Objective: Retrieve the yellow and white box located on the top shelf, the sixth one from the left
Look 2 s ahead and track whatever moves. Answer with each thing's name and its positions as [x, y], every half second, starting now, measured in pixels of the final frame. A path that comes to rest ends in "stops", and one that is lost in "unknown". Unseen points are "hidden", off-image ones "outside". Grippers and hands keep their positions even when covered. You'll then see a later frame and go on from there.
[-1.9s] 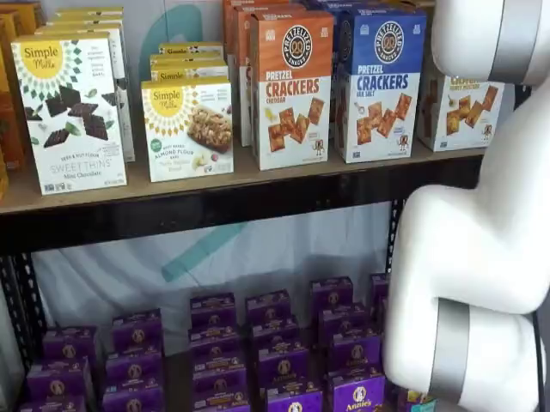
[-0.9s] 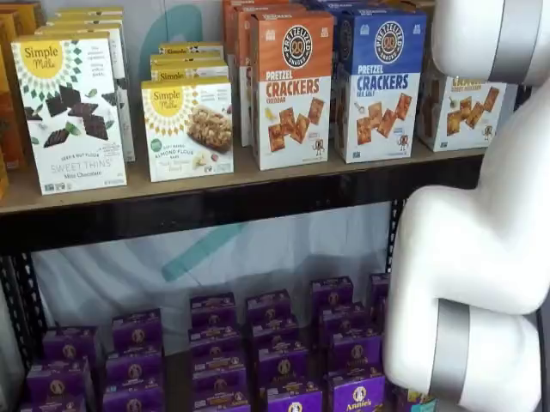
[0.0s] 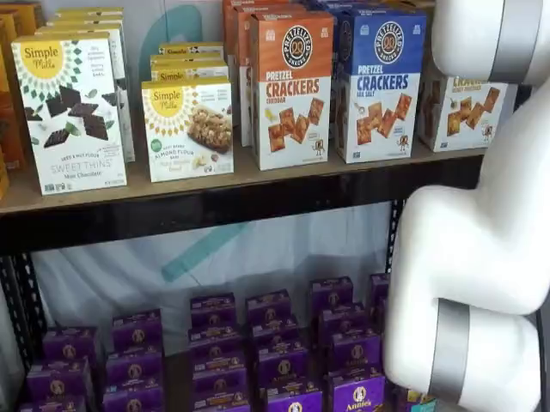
yellow and white pretzel crackers box: [467, 79] [467, 78] [472, 76] [483, 80] [488, 88]

